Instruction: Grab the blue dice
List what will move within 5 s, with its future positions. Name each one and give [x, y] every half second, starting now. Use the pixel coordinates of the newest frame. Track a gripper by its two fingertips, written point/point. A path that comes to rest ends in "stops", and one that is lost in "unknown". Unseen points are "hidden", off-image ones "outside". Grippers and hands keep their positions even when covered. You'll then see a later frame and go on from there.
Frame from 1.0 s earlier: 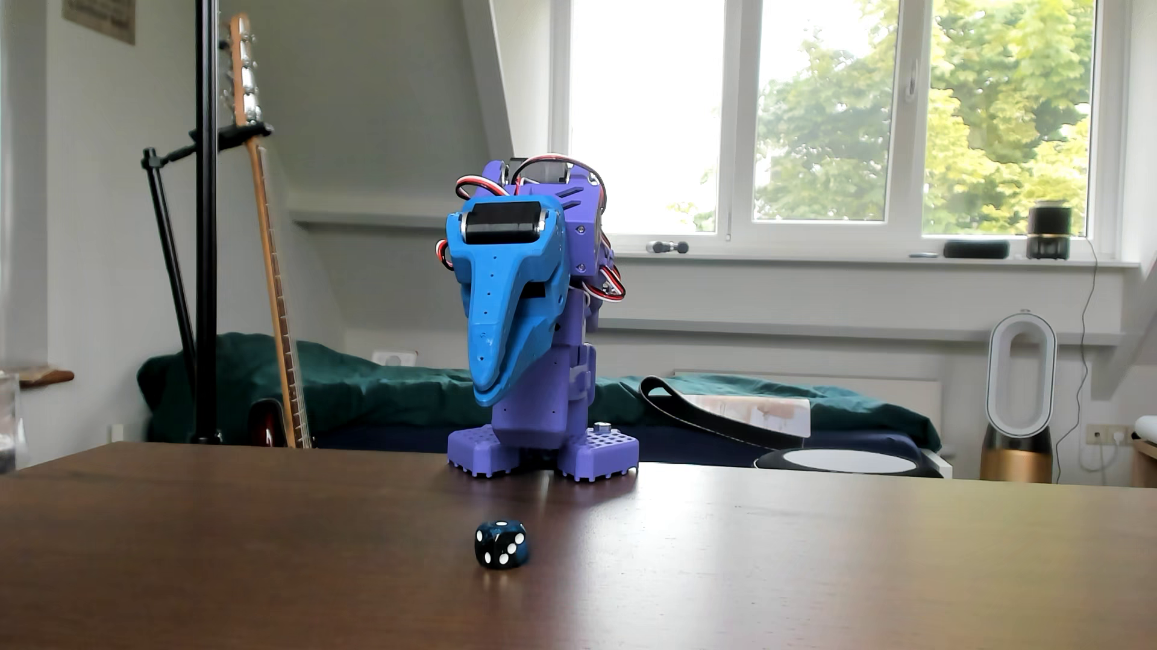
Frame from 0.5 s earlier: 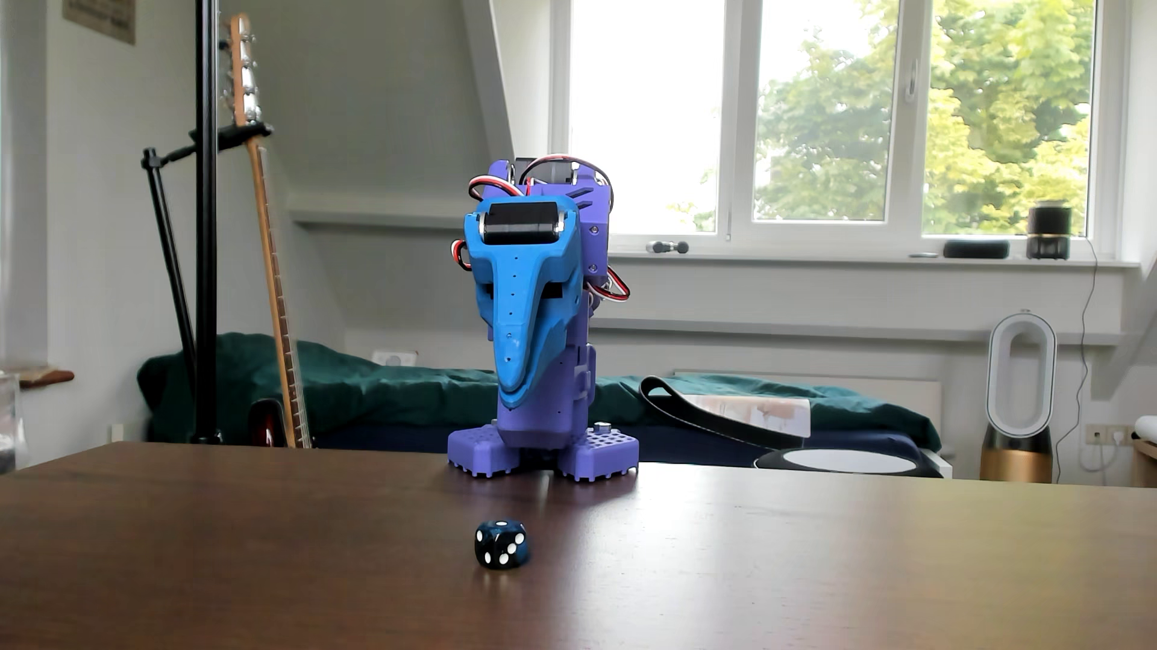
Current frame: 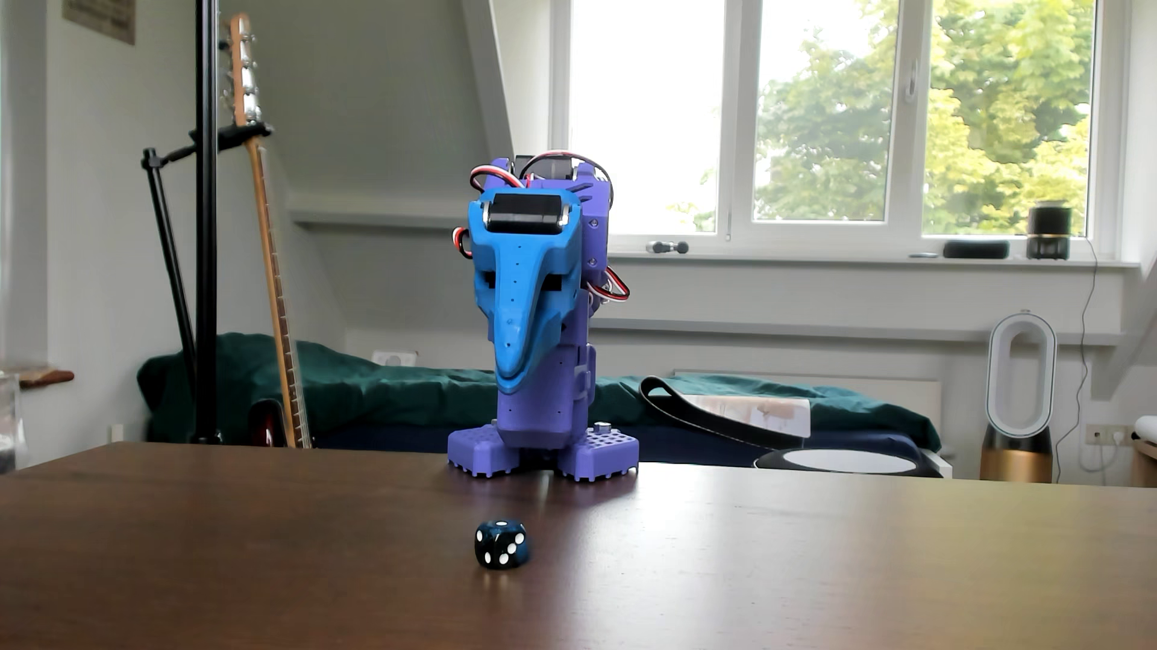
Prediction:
blue dice: [501, 545] [501, 545] [501, 545] [501, 545] [501, 545] [502, 506] [505, 312] [509, 118] hidden hidden [589, 565]
blue robot gripper: [510, 392]/[508, 379] [516, 405]/[552, 394] [522, 418]/[596, 408] [516, 445]/[614, 440] [468, 522]/[550, 545] [467, 499]/[545, 525] [479, 311]/[542, 326] [490, 123]/[539, 127] outside outside [503, 18]/[551, 22]

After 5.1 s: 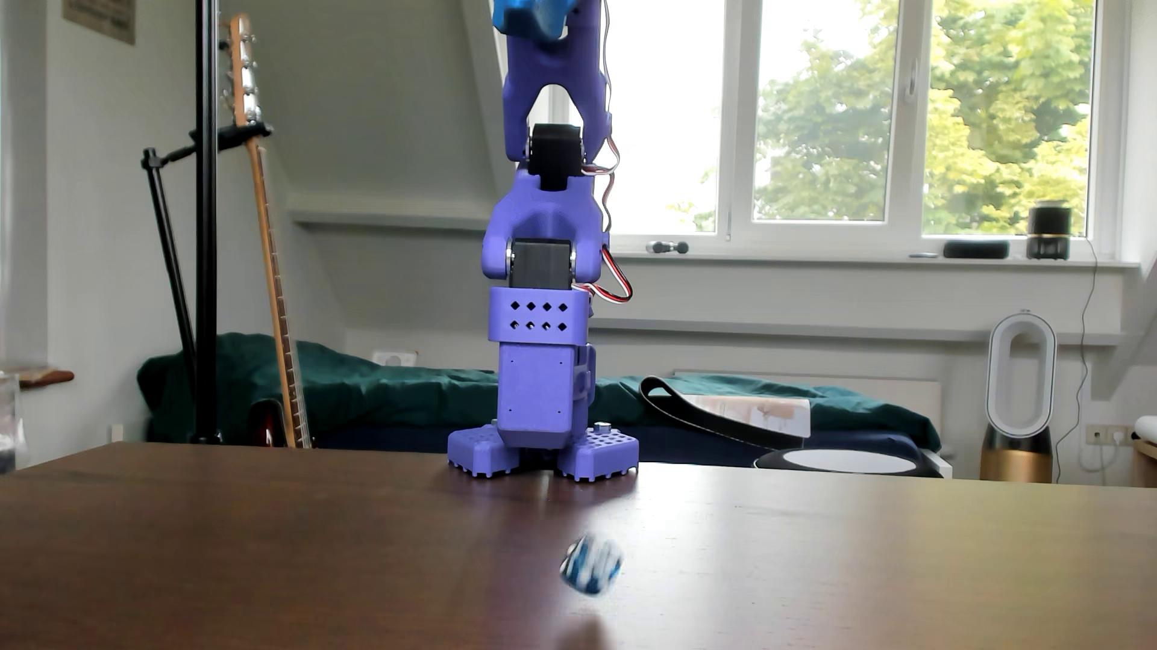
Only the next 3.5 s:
blue dice: [589, 565] [757, 524] [730, 500] stops
blue robot gripper: [503, 18]/[551, 22] [501, 25]/[550, 29] [495, 72]/[499, 60] [513, 221]/[514, 209] [527, 334]/[527, 321] [520, 423]/[520, 410] [519, 438]/[519, 426] [519, 436]/[519, 423]

